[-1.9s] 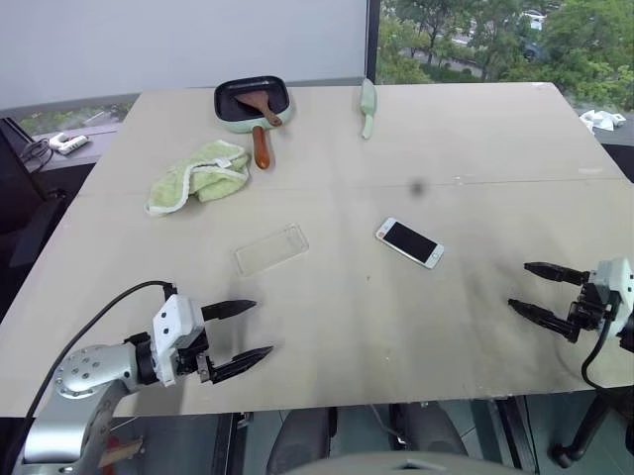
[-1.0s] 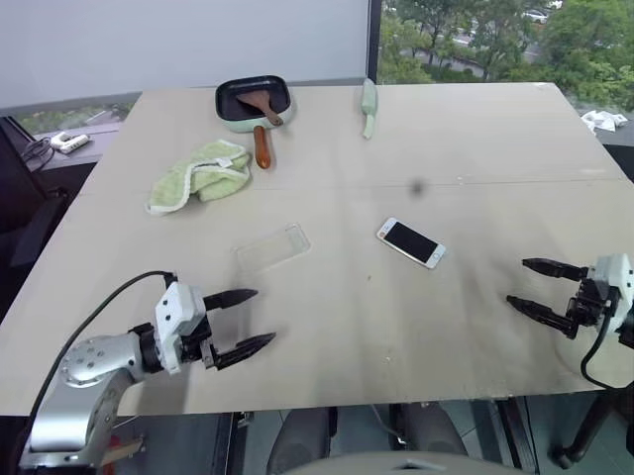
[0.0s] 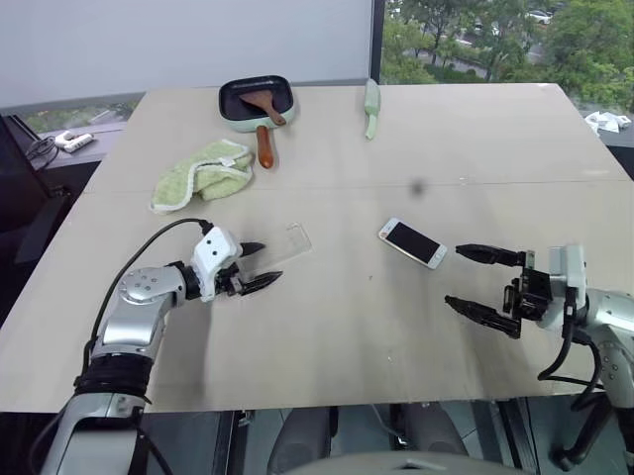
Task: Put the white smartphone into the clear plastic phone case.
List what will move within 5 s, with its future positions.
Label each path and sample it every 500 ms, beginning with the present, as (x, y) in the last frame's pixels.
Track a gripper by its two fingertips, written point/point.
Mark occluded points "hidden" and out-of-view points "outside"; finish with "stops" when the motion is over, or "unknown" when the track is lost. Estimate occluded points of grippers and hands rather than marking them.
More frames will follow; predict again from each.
clear plastic phone case: (274, 248) (272, 247) (345, 285) (374, 314) (373, 314) (368, 314) (366, 314) (365, 314) (366, 315) (373, 315) (373, 314)
white smartphone: (412, 243) (411, 243) (409, 243) (412, 242) (409, 241) (399, 234) (397, 234) (395, 234) (388, 241) (380, 276) (381, 296)
left gripper: (266, 245)/(283, 272) (276, 261)/(277, 264) (348, 307)/(349, 311) (370, 322)/(373, 335) (343, 276)/(354, 324) (301, 250)/(322, 294) (288, 246)/(311, 287) (277, 242)/(303, 281) (281, 238)/(307, 278) (304, 235)/(323, 279) (339, 267)/(348, 291)
right gripper: (455, 248)/(444, 298) (458, 248)/(447, 298) (477, 267)/(464, 312) (480, 262)/(460, 301) (458, 250)/(431, 281) (444, 232)/(419, 259) (428, 226)/(409, 255) (415, 223)/(401, 249) (408, 232)/(397, 260) (400, 258)/(399, 297) (399, 274)/(402, 316)

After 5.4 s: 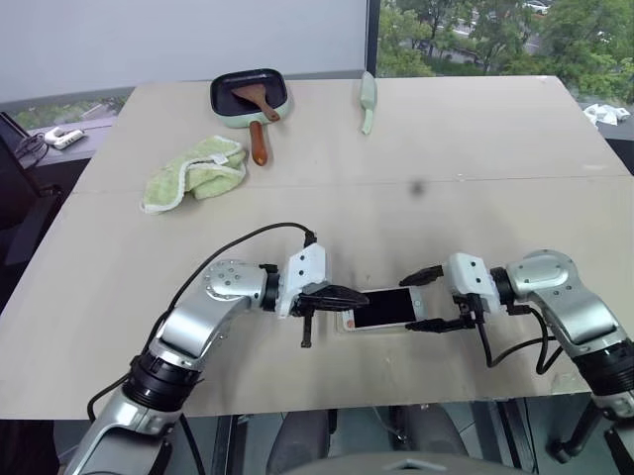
clear plastic phone case: (372, 314) (374, 313) (376, 314) (377, 317) (376, 318) (374, 317) (372, 317) (379, 316) (390, 314) (394, 313) (395, 312)
white smartphone: (383, 308) (387, 310) (390, 311) (392, 316) (392, 317) (390, 316) (391, 316) (397, 315) (399, 313) (396, 311) (395, 310)
left gripper: (369, 299)/(369, 302) (364, 309)/(364, 312) (365, 315)/(365, 319) (367, 318)/(367, 321) (369, 318)/(369, 321) (364, 315)/(364, 318) (331, 311)/(331, 314) (328, 312)/(329, 315) (350, 313)/(351, 316) (353, 311)/(353, 314) (344, 303)/(344, 306)
right gripper: (399, 284)/(404, 326) (402, 286)/(407, 328) (405, 287)/(411, 329) (409, 293)/(414, 335) (403, 294)/(406, 338) (419, 288)/(418, 332) (437, 297)/(436, 317) (439, 307)/(439, 311) (436, 307)/(437, 312) (439, 300)/(439, 305) (451, 291)/(451, 295)

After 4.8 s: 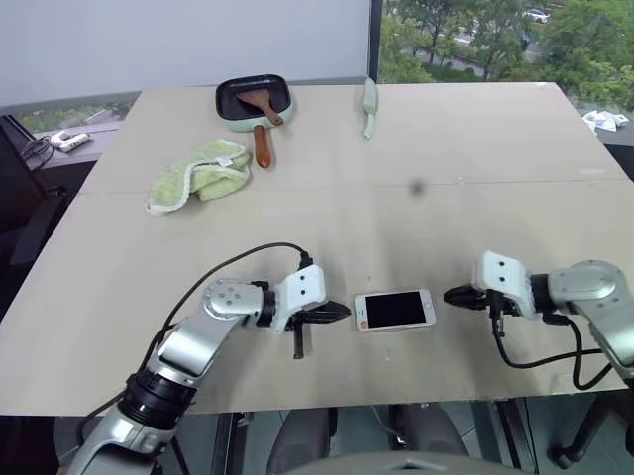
clear plastic phone case: (394, 312) (395, 313) (396, 314) (397, 315) (399, 316) (400, 318) stops
white smartphone: (395, 310) (395, 311) (396, 312) (397, 313) (399, 315) (400, 317) stops
left gripper: (351, 311)/(351, 314) (349, 307)/(349, 310) (358, 313)/(358, 316) (368, 320)/(368, 323) stops
right gripper: (444, 295)/(444, 299) (443, 294)/(443, 298) (429, 299)/(429, 303) (415, 304)/(415, 308) (416, 306)/(416, 310) (418, 308)/(418, 312) (425, 313)/(425, 316) (427, 320)/(427, 324) (429, 323)/(429, 327) (432, 326)/(432, 330) (433, 328)/(433, 332)

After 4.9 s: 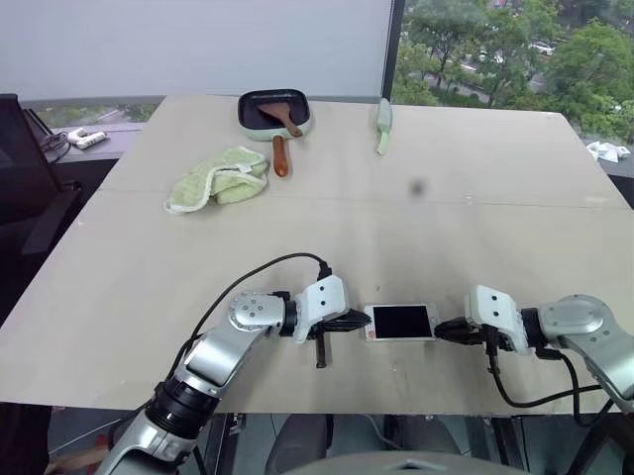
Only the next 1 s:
left gripper: (371, 318)/(371, 321) (375, 317)/(375, 320) (323, 284)/(330, 300)
right gripper: (434, 329)/(434, 332) (431, 328)/(431, 332) (467, 295)/(462, 305)

